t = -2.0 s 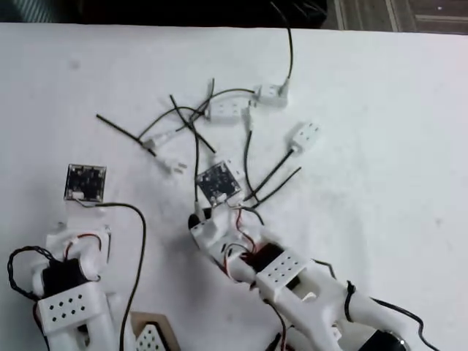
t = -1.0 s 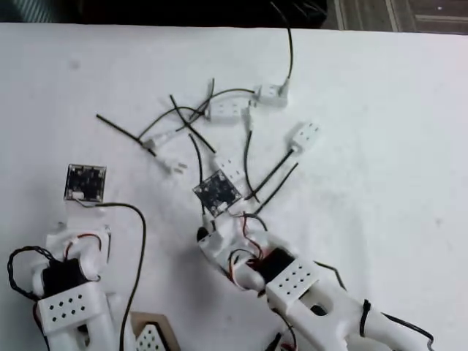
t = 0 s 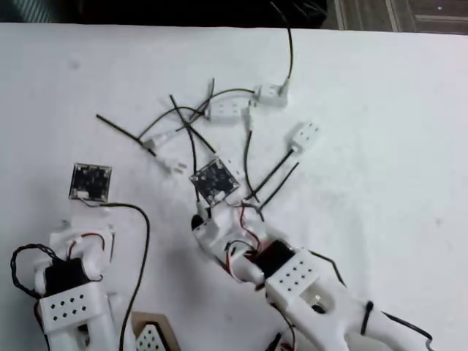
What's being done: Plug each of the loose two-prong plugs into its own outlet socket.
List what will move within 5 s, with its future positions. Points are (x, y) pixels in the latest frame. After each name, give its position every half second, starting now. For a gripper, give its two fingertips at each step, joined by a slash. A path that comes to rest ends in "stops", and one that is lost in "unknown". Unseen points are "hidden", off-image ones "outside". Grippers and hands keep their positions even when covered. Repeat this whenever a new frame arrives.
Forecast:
white two-prong plug with black cord: (203, 212) (200, 227) (193, 241) (201, 238) (210, 235) (218, 232) (215, 229) (212, 227) (212, 227) (217, 225) (214, 231)
left gripper: (104, 232)/(94, 232) (118, 223)/(107, 221) (158, 222)/(146, 215) (144, 217)/(131, 212) (130, 212)/(116, 209) (116, 208)/(101, 206) (112, 212)/(97, 211) (108, 216)/(93, 215) stops
right gripper: (196, 216)/(208, 208) (192, 228)/(205, 219) (185, 239)/(197, 230) (193, 236)/(206, 228) (201, 233)/(215, 225) (208, 230)/(224, 222) (206, 227)/(222, 221) (204, 225)/(220, 219) (203, 227)/(219, 221) (208, 224)/(223, 219) (206, 230)/(221, 224)

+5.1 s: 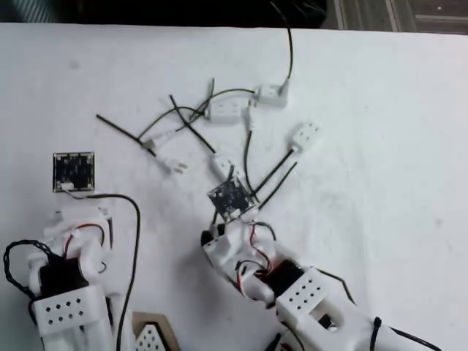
white two-prong plug with black cord: (214, 232) (212, 235) (219, 237) (231, 223) (238, 217) (243, 220) (245, 224) (248, 228) (251, 231) (254, 234) (257, 235)
white outlet socket with black cord: (231, 240) (233, 240) (238, 242) (250, 239) (257, 237) (259, 236) (261, 236) (263, 238) (265, 239) (268, 241) (269, 245)
right gripper: (205, 232)/(220, 225) (205, 235)/(218, 230) (211, 237)/(224, 232) (223, 224)/(237, 219) (231, 219)/(245, 214) (236, 221)/(249, 217) (238, 224)/(252, 221) (242, 226)/(255, 226) (244, 229)/(258, 230) (247, 231)/(260, 235) (250, 232)/(264, 236)

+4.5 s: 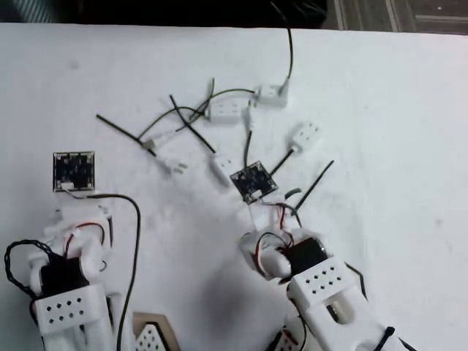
white two-prong plug with black cord: (254, 234) (257, 235) (261, 235) (266, 231) (270, 228) (272, 228) (273, 229) (266, 226) (259, 226) (254, 227) (255, 226)
right gripper: (247, 231)/(260, 235) (250, 232)/(264, 236) (254, 232)/(267, 236) (259, 229)/(273, 233) (263, 227)/(277, 230) (265, 226)/(279, 231) (267, 226)/(280, 232) (260, 223)/(272, 230) (253, 221)/(265, 229) (249, 221)/(261, 229) (249, 221)/(262, 228)

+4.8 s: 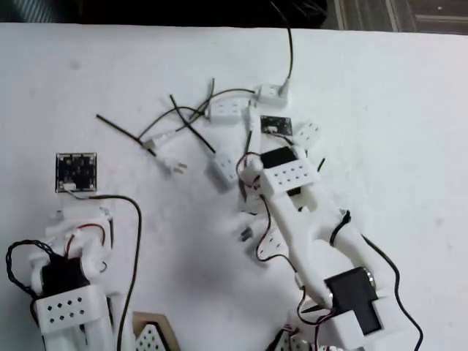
white two-prong plug with black cord: (254, 227) (255, 225) (256, 222) (257, 219) (247, 226) (239, 230) (237, 227) (235, 226) (232, 224) (233, 207) (235, 194)
right gripper: (249, 222)/(262, 230) (250, 220)/(263, 226) (250, 218)/(263, 223) (250, 216)/(264, 220) (241, 222)/(255, 227) (233, 226)/(247, 232) (230, 223)/(244, 229) (228, 222)/(242, 228) (226, 221)/(239, 224) (228, 210)/(241, 204) (230, 199)/(241, 191)

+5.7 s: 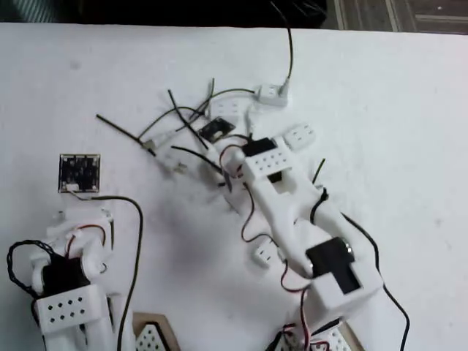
white two-prong plug with black cord: (236, 188) (246, 190) (246, 190) (240, 190) (242, 195) (260, 203) (281, 210) (295, 212) (305, 207) (316, 203) (292, 202)
left gripper: (109, 219)/(94, 219) (109, 219)/(94, 219) (109, 219)/(94, 219) (109, 219)/(94, 219) (109, 219)/(95, 219) (110, 219)/(95, 219) (113, 220)/(98, 219) (121, 220)/(103, 218) (127, 218)/(105, 216) (132, 216)/(107, 213) (143, 199)/(114, 196)
right gripper: (233, 195)/(242, 184) (241, 197)/(252, 186) (241, 197)/(251, 186) (236, 197)/(246, 186) (237, 201)/(248, 191) (253, 209)/(267, 202) (272, 217)/(288, 212) (286, 218)/(302, 215) (296, 212)/(313, 210) (306, 206)/(323, 206) (281, 202)/(300, 201)

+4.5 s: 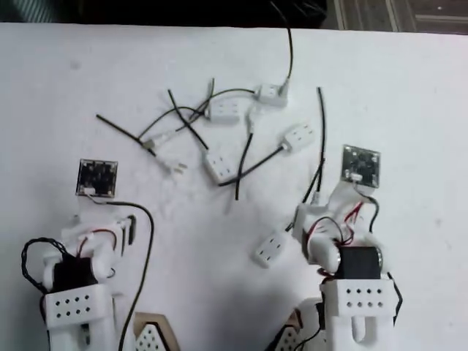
white two-prong plug with black cord: (316, 203) (292, 202) (267, 202) (221, 228) (204, 232) (204, 236) (209, 236) (220, 233) (263, 218) (314, 201) (341, 195)
left gripper: (132, 216)/(107, 213) (143, 199)/(114, 196) (153, 182)/(121, 180) (172, 166)/(137, 162) (201, 185)/(169, 175) (211, 198)/(181, 184) (213, 212)/(189, 195) (188, 186)/(155, 176) (202, 203)/(179, 187) (228, 233)/(219, 207) (256, 257)/(256, 226)
right gripper: (306, 206)/(323, 206) (281, 202)/(300, 201) (257, 198)/(276, 196) (211, 231)/(229, 221) (193, 236)/(211, 224) (193, 237)/(210, 227) (196, 242)/(212, 231) (204, 232)/(224, 221) (249, 213)/(269, 209) (303, 193)/(322, 197) (331, 185)/(349, 193)

